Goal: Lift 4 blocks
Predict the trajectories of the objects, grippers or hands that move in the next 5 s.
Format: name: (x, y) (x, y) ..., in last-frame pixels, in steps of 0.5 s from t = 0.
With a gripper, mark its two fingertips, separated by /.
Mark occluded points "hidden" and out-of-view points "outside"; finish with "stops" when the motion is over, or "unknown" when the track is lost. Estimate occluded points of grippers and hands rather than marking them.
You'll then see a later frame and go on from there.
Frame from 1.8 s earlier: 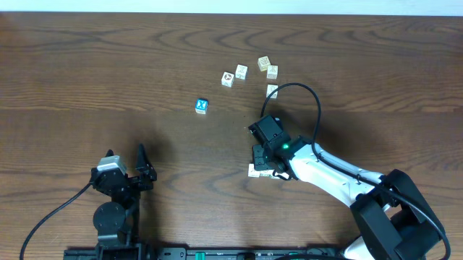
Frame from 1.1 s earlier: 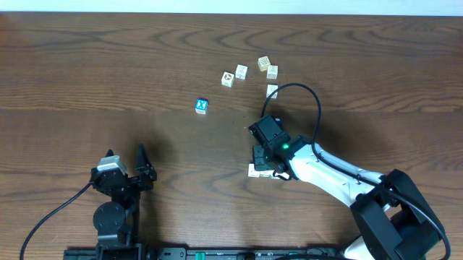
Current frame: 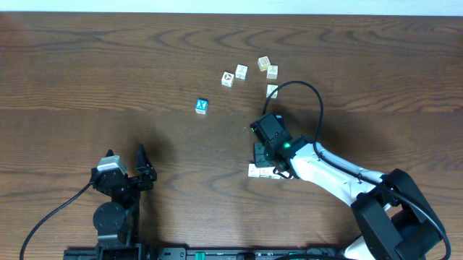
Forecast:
robot's left gripper: (113, 151)/(140, 146) (113, 151)/(140, 146) (113, 151)/(140, 146) (112, 151)/(139, 145) (115, 150)/(142, 145) (92, 164)/(126, 161) (70, 193)/(109, 190) (45, 203)/(96, 192) (39, 216)/(89, 200) (31, 229)/(82, 213) (43, 231)/(90, 215)
robot's right gripper: (267, 153)/(267, 153) (282, 110)/(282, 110) (353, 108)/(353, 108) (386, 166)/(386, 166) (408, 205)/(408, 205) (413, 214)/(413, 214) (449, 182)/(449, 182) (462, 152)/(462, 152) (425, 165)/(425, 165) (462, 236)/(462, 236) (431, 249)/(436, 252)

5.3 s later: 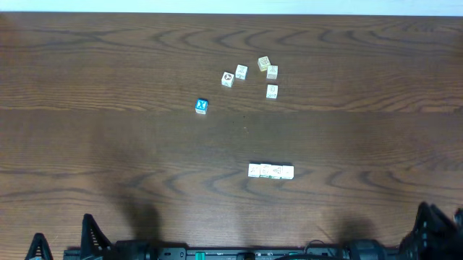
robot's left gripper: (40, 232)/(87, 214) (41, 230)/(84, 209) (91, 172)/(104, 166) (112, 153)/(119, 151) (105, 145)/(112, 142) (89, 139)/(97, 136) (88, 140)/(95, 137) (86, 140)/(94, 137) (88, 144)/(96, 141) (89, 141)/(96, 138) (116, 119)/(119, 118)
robot's right gripper: (425, 204)/(430, 206) (418, 182)/(443, 194) (397, 156)/(397, 156) (388, 156)/(388, 156) (394, 135)/(395, 135) (391, 125)/(391, 125) outside outside (425, 143)/(431, 143) (414, 147)/(415, 147) (407, 130)/(407, 130)

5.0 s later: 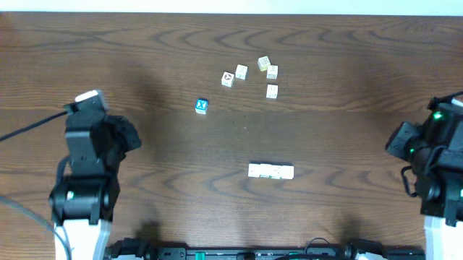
robot's left gripper: (116, 119)/(119, 118) (125, 119)/(127, 119) (138, 129)/(139, 129) (133, 127)/(135, 126) (133, 127)/(135, 126) (131, 125)/(132, 125) (128, 125)/(129, 125) (127, 125)/(128, 125) (127, 126)/(128, 125) (129, 129)/(131, 129) (150, 136)/(151, 135)
robot's right gripper: (407, 130)/(407, 130) (358, 132)/(358, 132) (348, 137)/(348, 137) (337, 142)/(337, 142) (326, 168)/(326, 168) (375, 146)/(375, 146) (343, 158)/(343, 158) (357, 157)/(357, 157) (372, 160)/(372, 160) (377, 150)/(377, 150) (347, 165)/(347, 165)

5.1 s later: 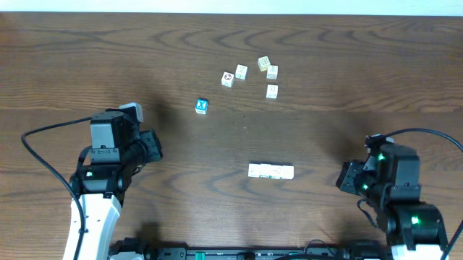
robot's left gripper: (154, 136)/(155, 136) (163, 142)/(165, 142) (187, 148)/(188, 148) (196, 148)/(197, 148) (211, 149)/(212, 149) (225, 159)/(226, 159) (229, 160)/(230, 160) (229, 159)/(230, 159) (233, 161)/(234, 161) (233, 160)/(234, 160) (232, 164)/(233, 164)
robot's right gripper: (344, 165)/(344, 165) (327, 169)/(327, 169) (323, 168)/(323, 168) (319, 168)/(319, 168) (321, 168)/(321, 168) (326, 169)/(326, 169) (319, 174)/(319, 174) (302, 171)/(302, 171) (295, 171)/(295, 171) (290, 172)/(290, 172) (289, 171)/(289, 171)

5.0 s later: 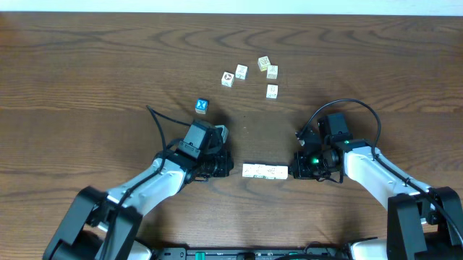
white picture block: (259, 171) (259, 171) (259, 171) (259, 171) (259, 170) (257, 169) (256, 167) (255, 167) stops
white picture block: (271, 172) (271, 172) (271, 172) (271, 172) (270, 171) (268, 170) (267, 168) (266, 167) stops
white picture block: (281, 173) (281, 173) (281, 173) (281, 173) (281, 171) (279, 170) (278, 168) (277, 167) stops
robot's left gripper: (232, 164)/(233, 164) (236, 171)/(237, 172) (241, 166)/(242, 166) (241, 166)/(242, 167) (241, 166)/(242, 167) (239, 166)/(240, 166) (238, 165)/(239, 165) stops
robot's right gripper: (289, 171)/(289, 171) (289, 171)/(289, 171) (288, 171)/(288, 171) (292, 175)/(292, 175) (288, 173)/(288, 173) (285, 171)/(285, 171) (284, 171)/(284, 171) (282, 166)/(282, 166) stops

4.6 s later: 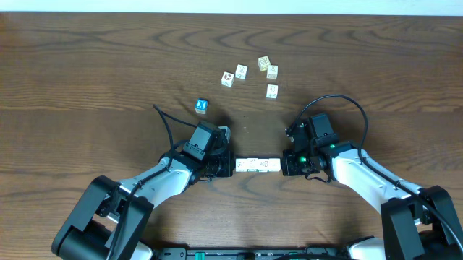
white picture block: (242, 165) (242, 164) (242, 162) (242, 160) (242, 160) (242, 160) (243, 160) (244, 157) stops
white picture block: (252, 165) (253, 164) (253, 162) (254, 160) (254, 160) (254, 160) (254, 160) (256, 157) stops
white picture block: (263, 165) (264, 164) (264, 162) (265, 161) (265, 161) (265, 161) (266, 160) (268, 157) stops
white picture block: (274, 165) (275, 164) (276, 162) (276, 161) (276, 161) (276, 161) (277, 160) (279, 158) stops
robot's left gripper: (235, 164)/(236, 164) (236, 163)/(237, 163) (237, 159)/(238, 160) (236, 159)/(237, 159) (236, 159)/(237, 159) (236, 159)/(237, 159) (237, 158)/(238, 158) (238, 156)/(239, 156) stops
robot's right gripper: (280, 165)/(280, 165) (281, 163)/(281, 163) (281, 164)/(281, 164) (282, 161)/(282, 161) (282, 162)/(282, 162) (282, 162)/(282, 162) (282, 160)/(282, 160) stops

